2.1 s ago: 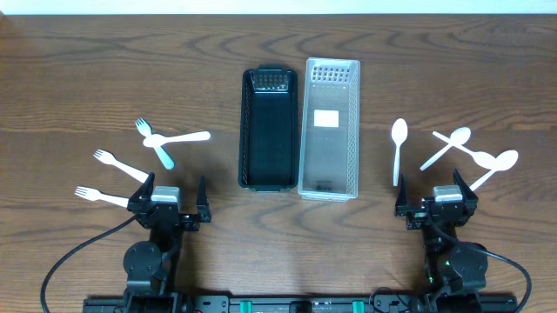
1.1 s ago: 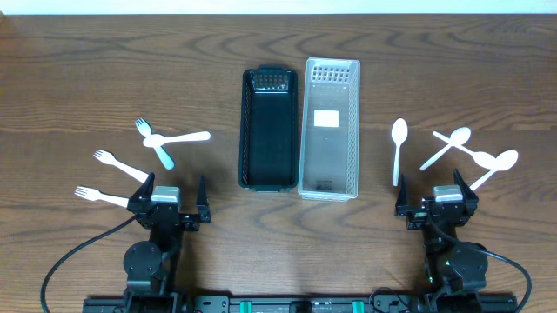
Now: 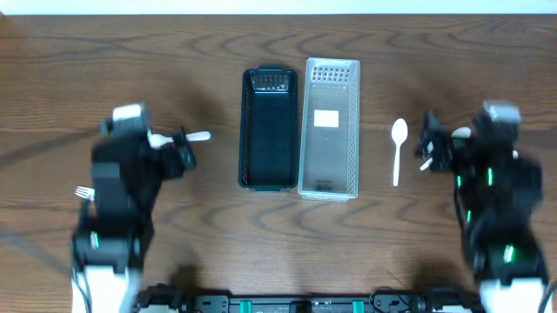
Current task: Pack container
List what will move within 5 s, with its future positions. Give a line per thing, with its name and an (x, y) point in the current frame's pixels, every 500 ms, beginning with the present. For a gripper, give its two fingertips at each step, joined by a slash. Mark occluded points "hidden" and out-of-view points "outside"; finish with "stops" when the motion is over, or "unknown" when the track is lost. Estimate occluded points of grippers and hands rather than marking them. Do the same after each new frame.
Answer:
white plastic spoon: (399, 150) (399, 150) (399, 150) (399, 150) (399, 150) (399, 150) (399, 150) (402, 143) (387, 115) (321, 87) (315, 133)
robot's left gripper: (130, 133)/(181, 125) (141, 120)/(189, 115) (147, 128)/(184, 124) (147, 130)/(184, 126) (141, 131)/(189, 126) stops
robot's right gripper: (425, 108)/(477, 112) (407, 82)/(419, 82) (375, 105)/(375, 105) (349, 102)/(353, 102) (415, 101)/(434, 104) (407, 127)/(434, 131) (391, 143)/(415, 147) (401, 147)/(401, 147) (397, 96)/(397, 96) (312, 93)/(313, 93) (311, 125)/(314, 125)

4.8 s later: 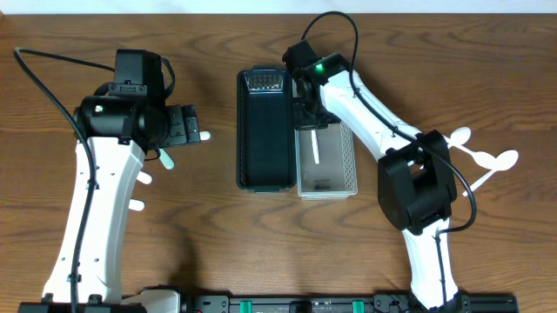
white plastic spoon: (313, 130) (318, 140) (332, 136) stops
white plastic spoon: (467, 151) (467, 151) (467, 151) (467, 151) (467, 151) (467, 151) (467, 152) (464, 157) (450, 138) (411, 90) (373, 107)
robot's right gripper: (312, 125)/(312, 125) (307, 120)/(334, 119) (445, 64)/(475, 80) (449, 131)/(491, 132) (460, 154)/(493, 136) (453, 160)/(482, 142) (451, 167)/(475, 151) (455, 158)/(460, 156) (453, 152)/(453, 152) (381, 72)/(381, 71) (318, 116)/(318, 116)

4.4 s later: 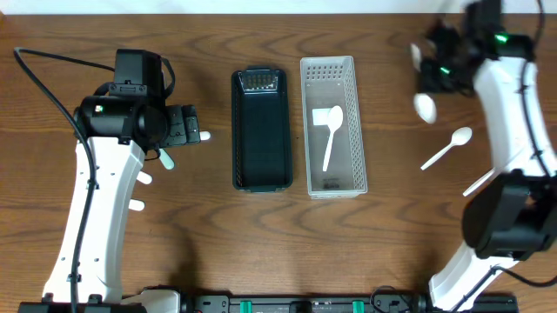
clear plastic basket: (333, 127) (333, 127) (333, 127) (333, 127) (328, 128) (321, 129) stops
white plastic spoon: (332, 136) (332, 137) (333, 137) (333, 137) (328, 138) (322, 139) stops
white plastic spoon: (421, 85) (383, 102) (345, 119) (315, 133) (311, 134) (304, 135) stops
robot's right gripper: (419, 83)/(420, 83) (319, 103)/(319, 103) (316, 124)/(325, 123) (314, 126)/(318, 126) (302, 128)/(305, 127) (298, 128)/(301, 128) (294, 127)/(298, 127) (321, 99)/(334, 96) (462, 54)/(504, 83) (456, 113)/(482, 144) (440, 126)/(462, 154)

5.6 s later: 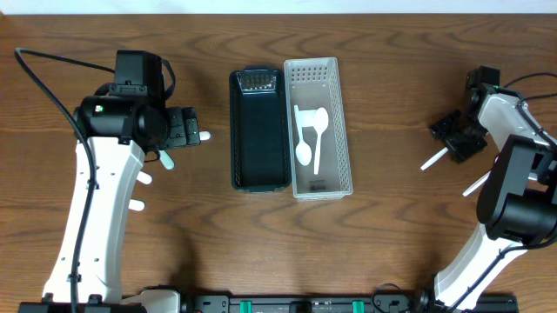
white plastic spoon: (447, 147) (447, 148) (402, 80) (322, 130) (314, 149) stops
white plastic spoon: (493, 171) (493, 171) (493, 171) (493, 171) (493, 171) (493, 171) (493, 171) (493, 171) (490, 173) (456, 130) (357, 99)
robot's right gripper: (440, 141)/(453, 158) (446, 149)/(446, 150) (398, 79)/(399, 79) (322, 117)/(322, 117) (313, 126)/(324, 125) (482, 56)/(514, 75) (525, 126)/(546, 150) (489, 161)/(508, 181) (492, 173)/(492, 173) (459, 128)/(459, 128) (357, 98)/(357, 98)

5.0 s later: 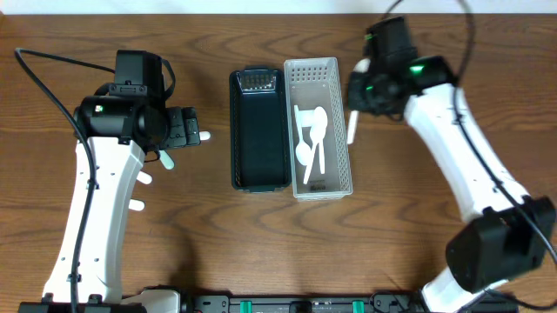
white plastic spoon: (357, 99) (325, 139) (328, 143) stops
white plastic fork: (110, 198) (110, 198) (110, 198) (110, 198) (110, 198) (110, 198) (110, 198) (110, 203) (104, 183) (157, 127) (237, 117)
robot's left gripper: (141, 133)/(189, 128) (141, 133)/(189, 128) (141, 132)/(189, 126) (83, 151)/(126, 123) (52, 213)/(68, 169) (83, 223)/(93, 184) (98, 223)/(107, 185) (103, 207)/(105, 196) (105, 205)/(106, 203) (131, 102)/(133, 101) (248, 104)/(250, 104)
robot's right gripper: (357, 98)/(357, 98) (320, 129)/(332, 129) (317, 76)/(333, 73) (430, 48)/(463, 54) (499, 58)/(538, 74) (495, 64)/(534, 80) (493, 64)/(532, 80) stops

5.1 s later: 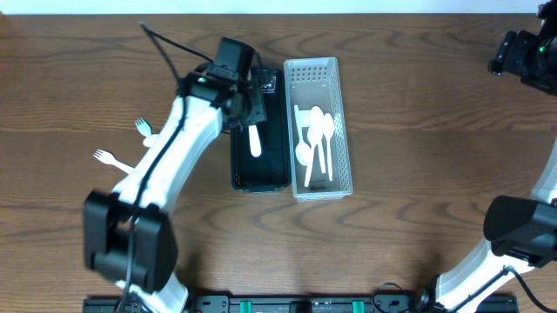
white plastic fork: (252, 124) (254, 143) stops
white plastic fork: (123, 166) (123, 166) (123, 166) (123, 166) (122, 167) (118, 170) (119, 169) (119, 168) (120, 167) (133, 161) (189, 116)
robot's left gripper: (252, 111)/(254, 110) (247, 128)/(262, 128) (164, 85)/(195, 82) (63, 153)/(83, 127) (96, 178)/(113, 154) (99, 174)/(114, 151) (98, 169)/(111, 149) (101, 165)/(109, 153) (102, 160)/(107, 154) (105, 159)/(110, 154) (171, 91)/(180, 88)

